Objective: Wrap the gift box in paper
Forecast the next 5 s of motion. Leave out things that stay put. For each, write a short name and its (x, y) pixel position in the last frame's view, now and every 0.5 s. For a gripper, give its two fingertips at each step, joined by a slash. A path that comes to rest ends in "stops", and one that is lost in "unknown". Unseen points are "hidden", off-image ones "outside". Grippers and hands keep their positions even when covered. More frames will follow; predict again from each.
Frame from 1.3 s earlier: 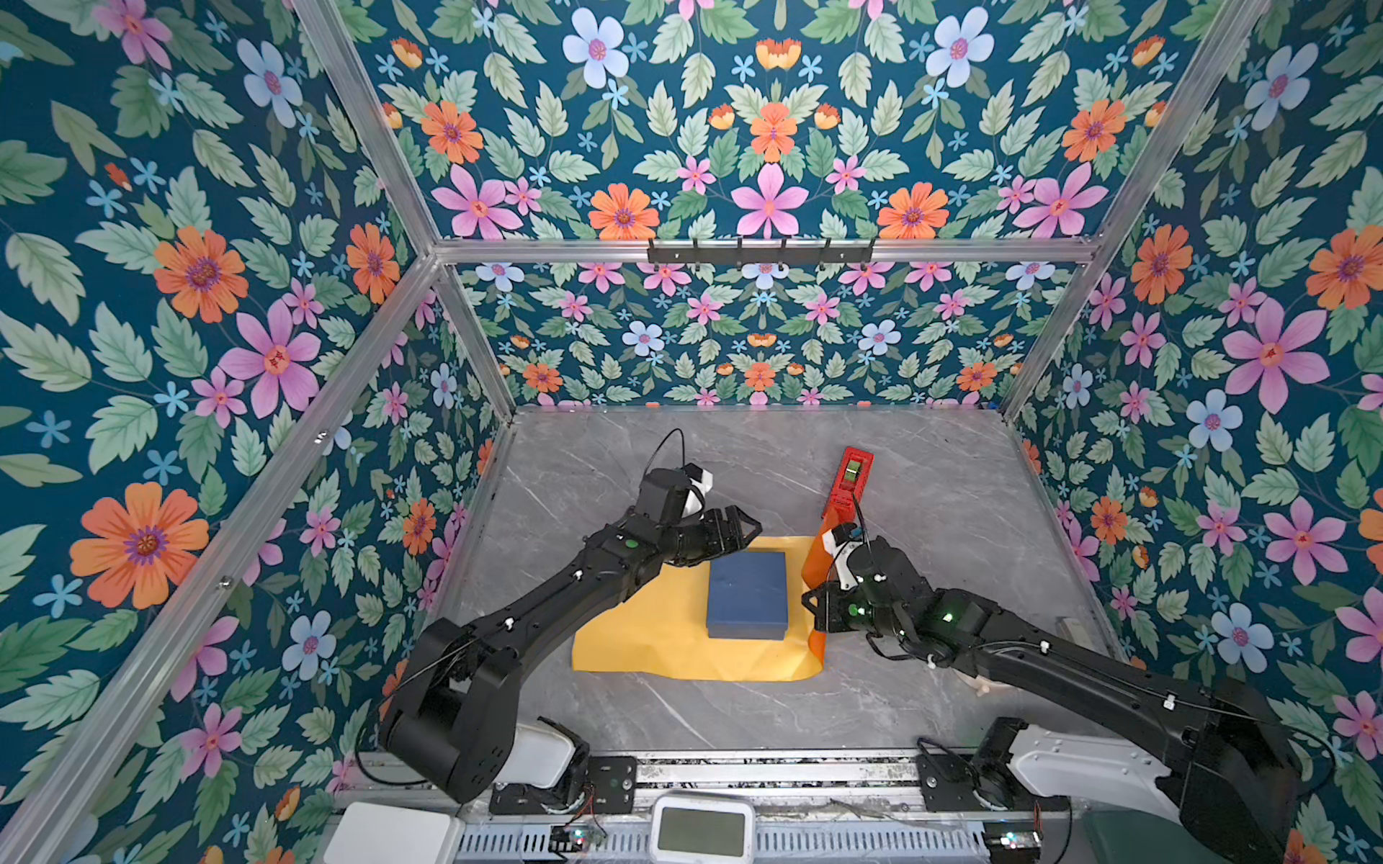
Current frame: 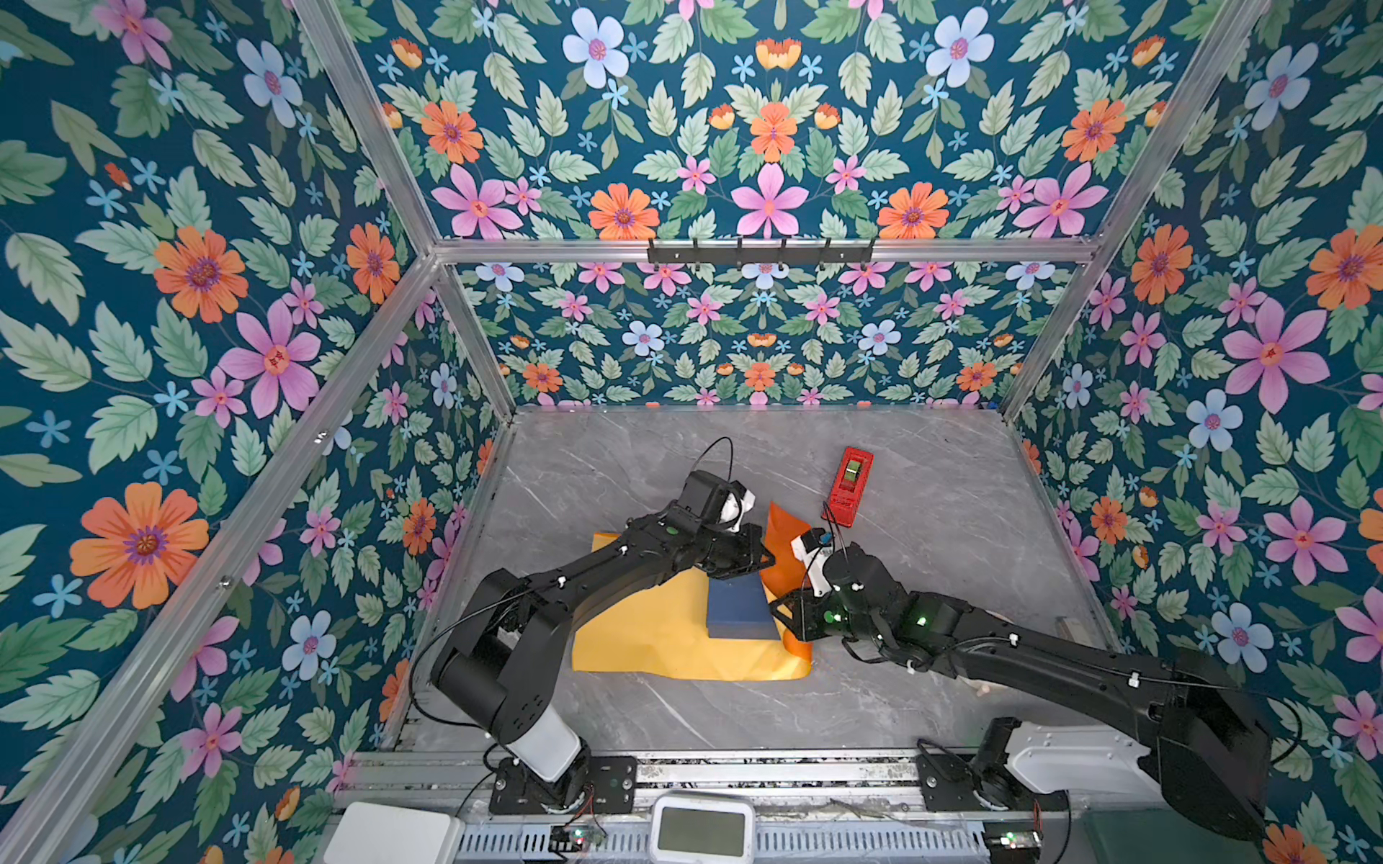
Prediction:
robot's left gripper: (775, 561)/(776, 561) (750, 558)/(751, 557) (731, 563)/(731, 563) (723, 571)/(724, 571) (719, 578)/(720, 578) (688, 576)/(717, 572) (704, 600)/(727, 593) (718, 597)/(729, 592) (719, 594)/(731, 589) (710, 579)/(741, 562) (723, 586)/(743, 578)
robot's right gripper: (769, 608)/(777, 607) (793, 570)/(829, 578) (774, 563)/(815, 579) (759, 566)/(799, 582) (758, 580)/(797, 595) (755, 581)/(793, 596) (753, 580)/(793, 592) (750, 565)/(790, 574) (767, 566)/(808, 573) stops

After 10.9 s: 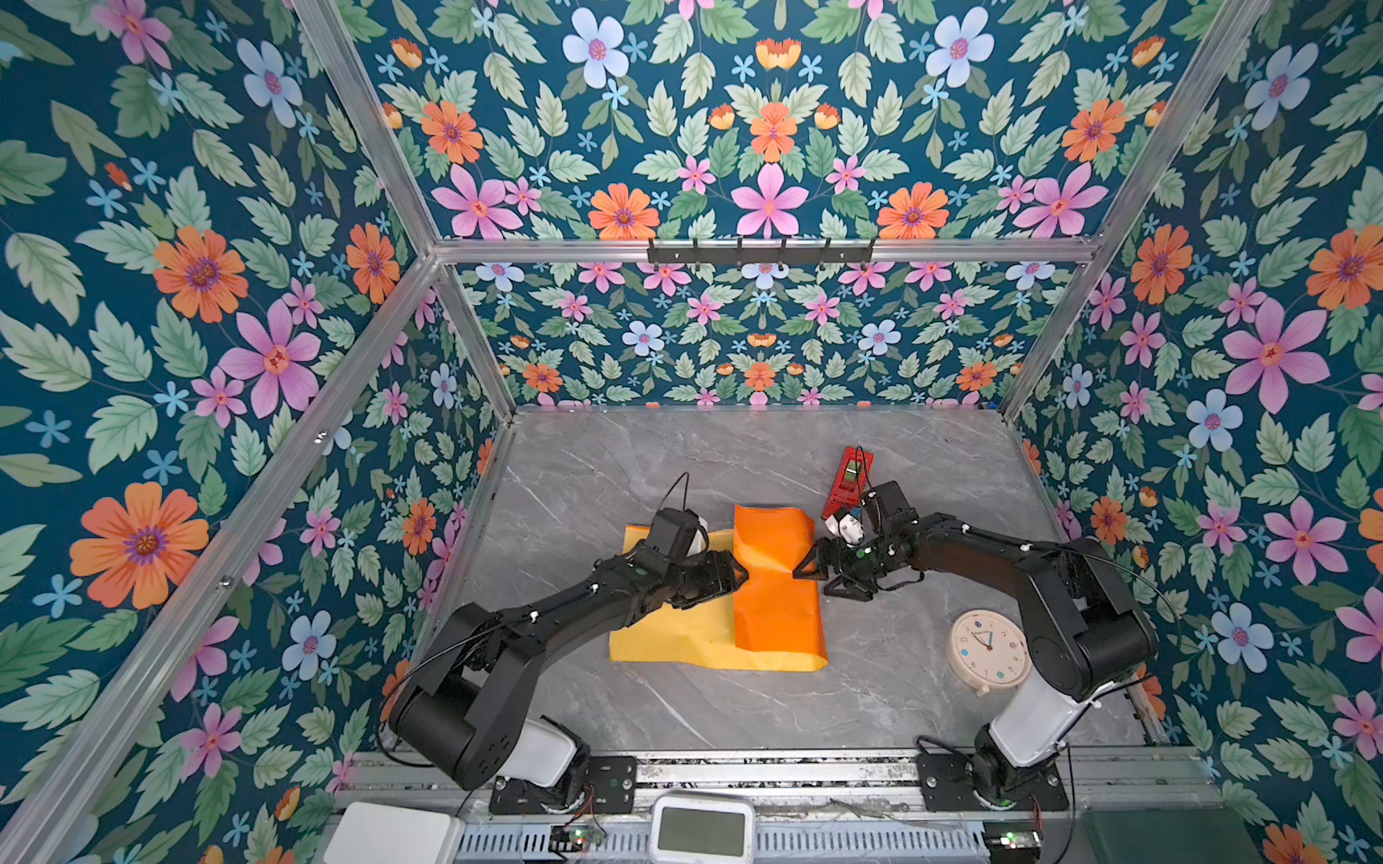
orange wrapping paper: (722, 592) (722, 592) (723, 592) (725, 589) (738, 588) (758, 590) (762, 590) stops
robot's left gripper: (717, 587)/(747, 576) (600, 597)/(640, 572) (630, 621)/(661, 596) (634, 597)/(651, 585) (664, 564)/(665, 564) (738, 572)/(739, 572) (753, 580)/(754, 580) (766, 589)/(766, 589) (772, 584)/(773, 585) stops

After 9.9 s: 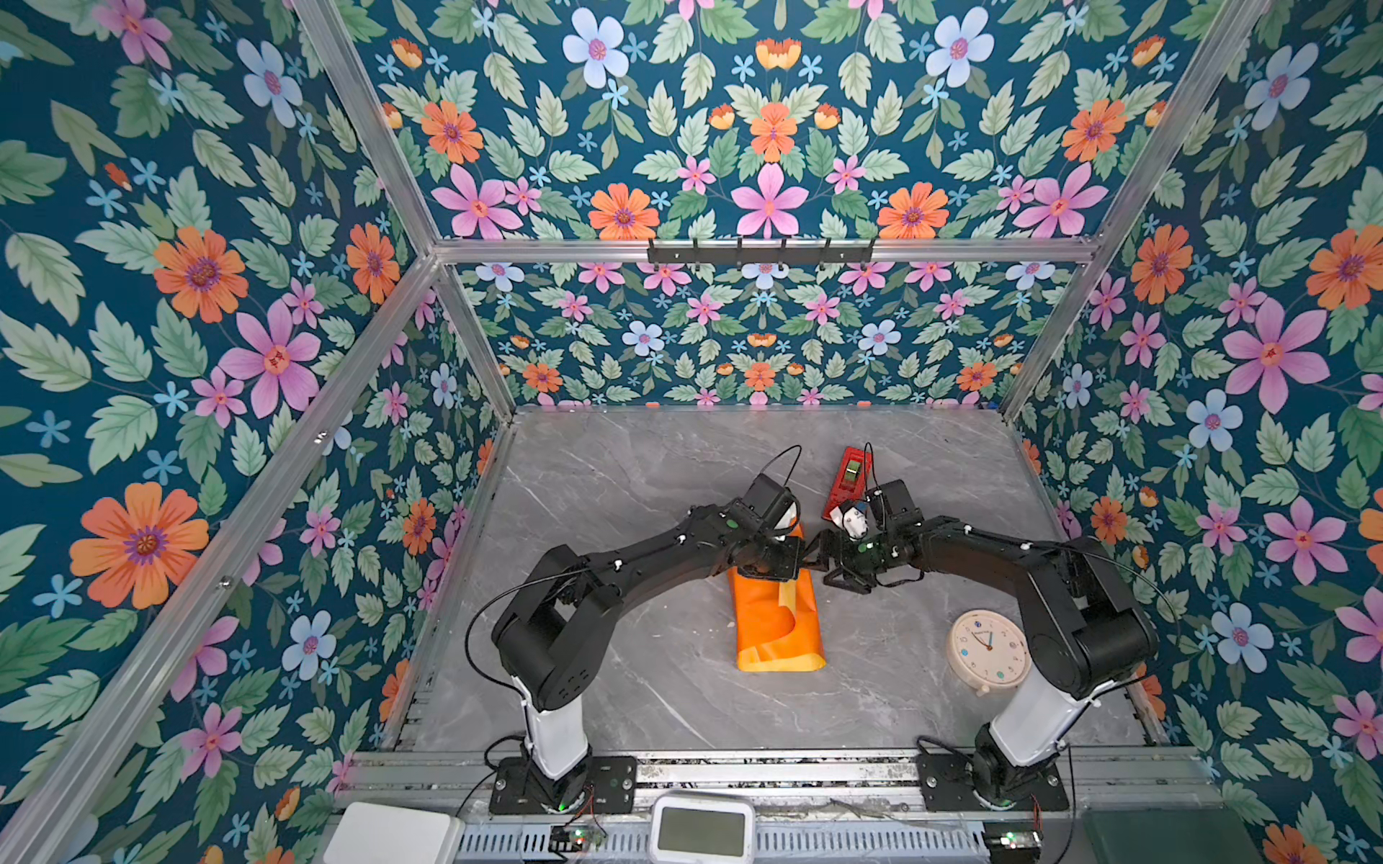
robot's left gripper: (799, 570)/(799, 570) (799, 576)/(799, 576) (800, 574)/(801, 574) (797, 574)/(811, 576) (796, 575)/(820, 578) (796, 571)/(826, 575) (765, 549)/(802, 552) (717, 572)/(757, 565) (720, 576)/(762, 572) stops
robot's right gripper: (798, 569)/(826, 586) (800, 563)/(829, 581) (813, 556)/(847, 574) (816, 542)/(849, 560) (802, 544)/(834, 563) (802, 558)/(833, 576) (801, 565)/(830, 582) (801, 565)/(829, 582) (803, 568)/(832, 585) (809, 568)/(841, 586) (800, 548)/(832, 567)

